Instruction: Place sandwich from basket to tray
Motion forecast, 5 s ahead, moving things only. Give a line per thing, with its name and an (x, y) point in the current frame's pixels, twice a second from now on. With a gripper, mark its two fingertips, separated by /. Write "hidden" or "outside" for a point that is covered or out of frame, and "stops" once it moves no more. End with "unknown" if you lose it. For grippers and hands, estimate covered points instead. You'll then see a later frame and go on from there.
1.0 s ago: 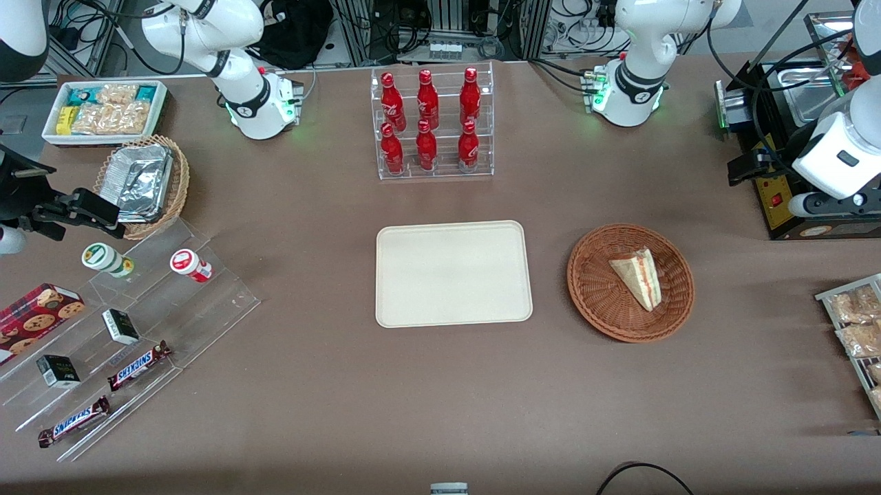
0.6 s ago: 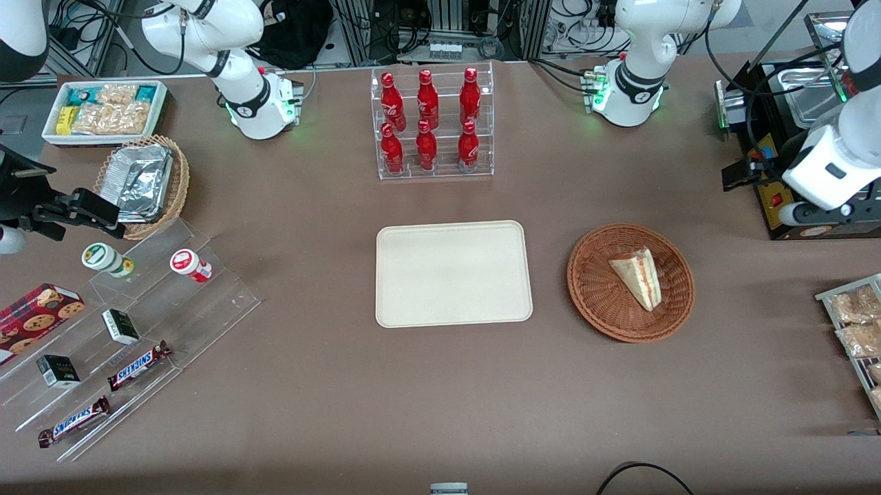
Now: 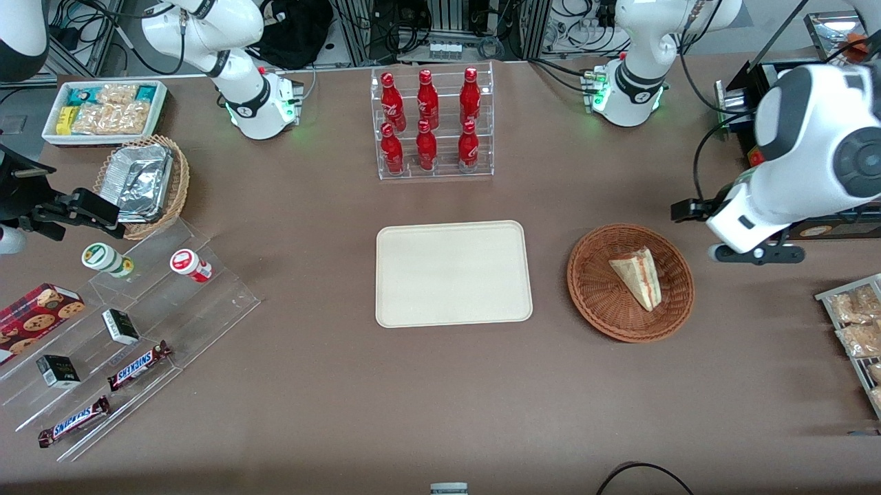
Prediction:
wrapped triangular sandwich: (637, 278) (637, 278) (637, 278) (637, 278) (637, 278) (637, 278) (622, 278) (597, 278) (561, 279) (508, 282) (470, 280)
gripper: (681, 216)/(731, 216) (657, 240)/(701, 241) (646, 250)/(686, 243) (639, 260)/(670, 241) (636, 264)/(664, 241) (632, 266)/(655, 247) (650, 261)/(655, 257) (620, 258)/(625, 256) (559, 255)/(564, 255) (503, 261)/(507, 260) (459, 253)/(463, 252)

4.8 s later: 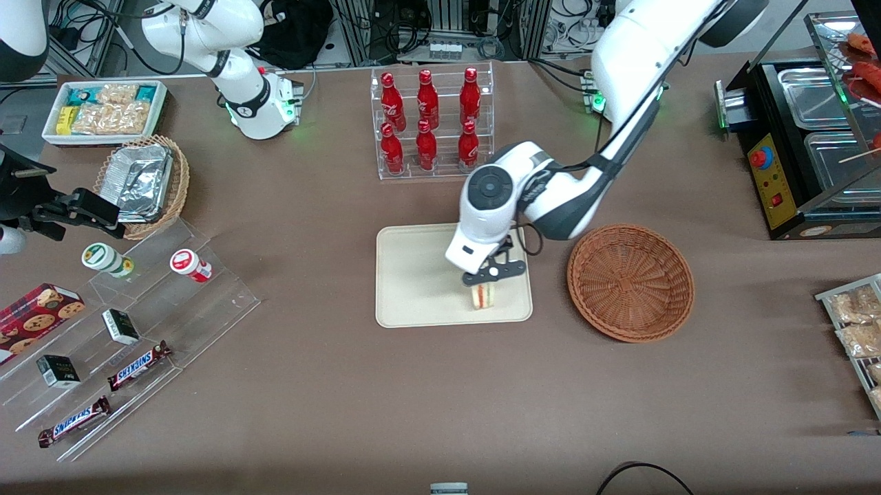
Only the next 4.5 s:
wrapped triangular sandwich: (480, 283) (459, 276) (456, 276) stops
gripper: (479, 259)/(483, 258) (455, 253)/(459, 251) (455, 255)/(459, 253) (444, 263)/(465, 257) (446, 254)/(485, 243) (481, 255)/(522, 243) (545, 268)/(590, 255) (592, 258)/(638, 246) (632, 227)/(683, 220) (673, 198)/(727, 195)

